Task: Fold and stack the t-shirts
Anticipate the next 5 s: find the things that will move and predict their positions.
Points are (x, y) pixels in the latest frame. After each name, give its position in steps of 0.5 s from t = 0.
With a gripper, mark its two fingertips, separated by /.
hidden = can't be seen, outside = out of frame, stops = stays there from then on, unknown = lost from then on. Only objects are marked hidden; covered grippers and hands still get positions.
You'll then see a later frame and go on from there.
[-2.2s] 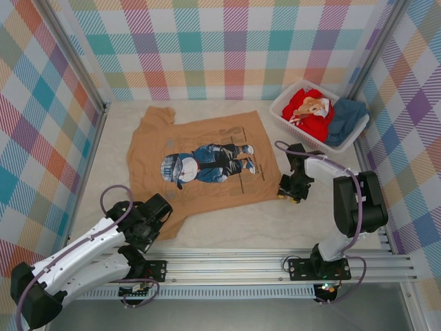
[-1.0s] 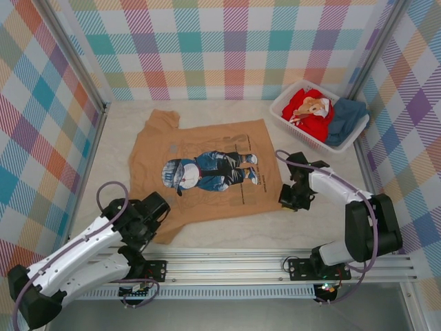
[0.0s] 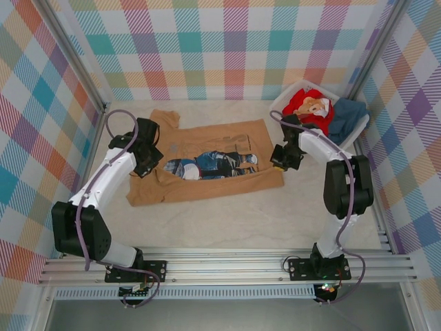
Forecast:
robot's left gripper: (149, 165)/(149, 165) (146, 160)/(146, 160) (145, 155)/(145, 154) (145, 153)/(145, 153) (144, 152)/(146, 150) (131, 187)/(142, 177) (137, 209)/(142, 199) (134, 203)/(136, 200) (130, 198)/(131, 196) (135, 213)/(141, 205) (135, 204)/(139, 199)
robot's right gripper: (278, 168)/(278, 168) (276, 164)/(276, 164) (276, 163)/(276, 163) (275, 159)/(275, 159) (273, 160)/(274, 161) (276, 166)/(286, 171) (275, 178)/(284, 185) (275, 178)/(280, 183) (278, 178)/(278, 178) stops

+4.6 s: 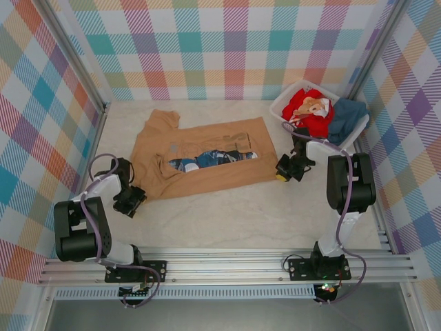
orange printed t-shirt: (199, 158) (199, 158) (199, 159) (200, 175) (205, 186) stops
robot's left gripper: (135, 213)/(141, 205) (136, 203)/(138, 200) (131, 199)/(131, 199) (131, 220)/(131, 220) (130, 224)/(130, 224) (142, 204)/(151, 195) (162, 205)/(168, 200) (169, 198)/(169, 198) (175, 189)/(175, 188) (174, 196)/(179, 193) (180, 189)/(180, 189)
robot's right gripper: (279, 178)/(279, 178) (279, 178)/(279, 178) (280, 179)/(280, 179) (283, 198)/(283, 198) (288, 222)/(288, 222) (280, 198)/(289, 205) (250, 179)/(258, 183) stops

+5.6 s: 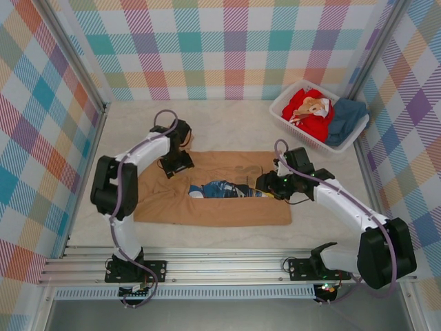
robot's left gripper: (174, 175)/(186, 169) (125, 219)/(132, 204) (130, 222)/(131, 208) (129, 225)/(129, 223) (122, 225)/(122, 225) (119, 229)/(119, 228) (122, 192)/(127, 184) (158, 176)/(165, 171) (160, 179)/(162, 177) (161, 167)/(162, 167) (157, 169)/(165, 166)
robot's right gripper: (256, 187)/(263, 191) (262, 192)/(269, 197) (262, 194)/(269, 197) (266, 196)/(272, 200) (268, 205)/(274, 208) (268, 204)/(274, 208) (269, 200)/(277, 204) (269, 194)/(277, 199) stops

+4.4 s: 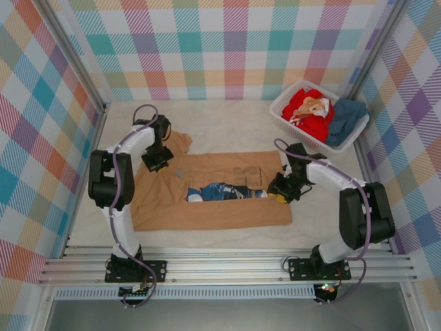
robot's left gripper: (161, 170)/(161, 170) (155, 169)/(162, 166) (160, 189)/(165, 187) (146, 186)/(149, 183) (144, 148)/(150, 142) (155, 130)/(161, 124) (157, 125)/(162, 120) (164, 124)/(171, 119) (164, 130)/(170, 126) (166, 130)/(166, 130) (161, 131)/(161, 131)
robot's right gripper: (270, 195)/(277, 199) (270, 195)/(277, 199) (273, 195)/(280, 199) (280, 199)/(284, 202) (283, 166)/(289, 170) (276, 151)/(283, 154) (275, 150)/(280, 152) (278, 151)/(278, 151) stops

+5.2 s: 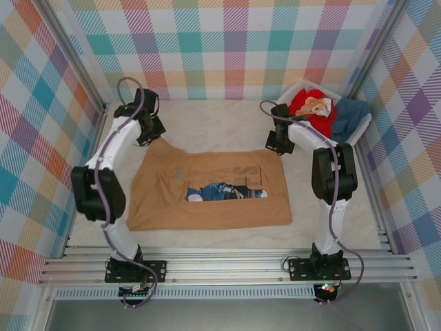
orange printed t-shirt: (205, 189) (208, 196) (209, 202) (209, 203) (209, 203) (209, 203) (209, 203) (209, 203) (208, 202) (207, 198) (206, 195)
robot's left gripper: (153, 136)/(153, 136) (134, 167)/(135, 167) (131, 202)/(131, 202) (131, 208)/(131, 208) (133, 218)/(138, 212) (138, 192)/(145, 185) (136, 179)/(141, 174) (140, 175)/(142, 172) (140, 171)/(140, 171) (135, 164)/(135, 164) (130, 171)/(135, 165)
robot's right gripper: (276, 149)/(276, 149) (282, 164)/(282, 164) (284, 183)/(284, 183) (284, 186)/(285, 186) (288, 185)/(293, 187) (280, 182)/(283, 183) (284, 198)/(286, 199) (282, 178)/(286, 180) stops

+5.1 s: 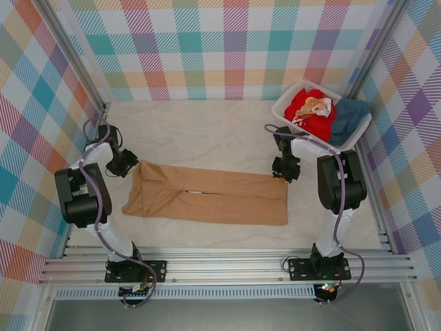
robot's left gripper: (128, 172)/(134, 166) (142, 182)/(144, 180) (141, 186)/(145, 182) (144, 183)/(144, 183) (141, 178)/(141, 178) (139, 172)/(139, 172) (137, 173)/(138, 172) (132, 184)/(139, 178) (152, 178)/(155, 175) (162, 184)/(167, 181) (163, 185)/(164, 184)

